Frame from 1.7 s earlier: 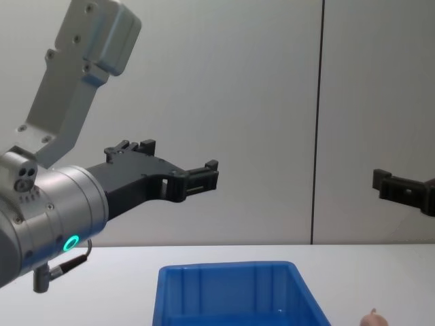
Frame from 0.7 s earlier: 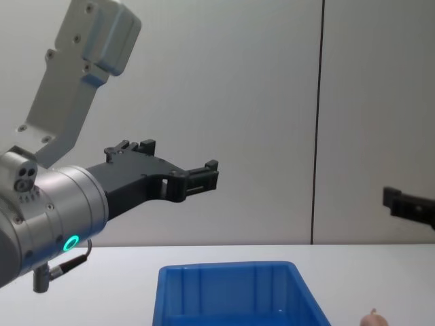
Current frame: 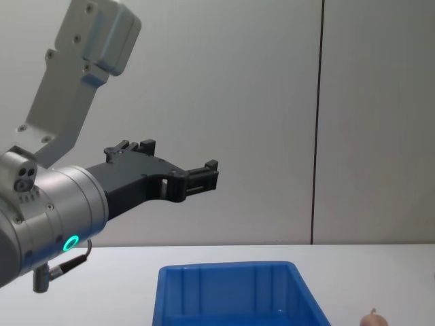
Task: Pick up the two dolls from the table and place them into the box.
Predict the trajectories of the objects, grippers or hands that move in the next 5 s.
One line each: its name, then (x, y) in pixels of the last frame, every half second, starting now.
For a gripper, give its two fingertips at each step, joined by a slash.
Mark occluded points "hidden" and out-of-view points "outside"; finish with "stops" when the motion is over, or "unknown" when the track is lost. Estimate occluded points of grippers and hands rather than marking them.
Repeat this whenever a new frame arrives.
robot's right gripper: outside outside outside outside outside (405, 252)/(422, 241) (332, 234)/(347, 222) (266, 256)/(290, 234) (273, 260)/(311, 228) (332, 278)/(371, 248) (374, 315)/(414, 284)

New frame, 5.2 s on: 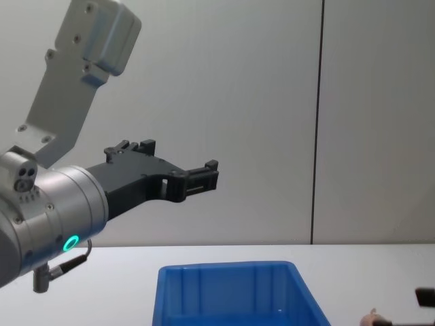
pink toy pig: (375, 323) (375, 323) (367, 322) (366, 308) (342, 269) (300, 219) (270, 202) (262, 228) hidden hidden hidden
robot's right gripper: outside/(419, 306) outside outside outside (367, 273)/(379, 265) (321, 207)/(333, 199) (277, 220)/(288, 211) (275, 252)/(286, 242) (269, 278)/(293, 252) (292, 238)/(328, 208) (344, 231)/(381, 202)

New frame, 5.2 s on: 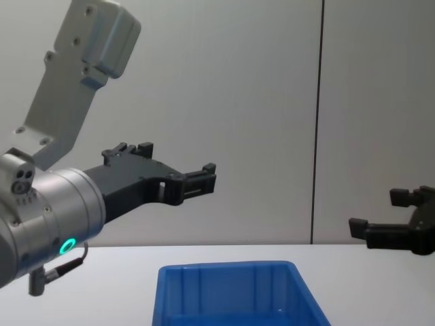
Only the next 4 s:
robot's left gripper: (148, 149)/(206, 170) (101, 188)/(160, 212) (55, 254)/(115, 281) (53, 296)/(108, 325) (57, 324)/outside outside outside (106, 250)/(126, 261) (171, 213)/(202, 230)
robot's right gripper: (354, 232)/(392, 202) (365, 231)/(404, 201) (369, 232)/(407, 202) stops

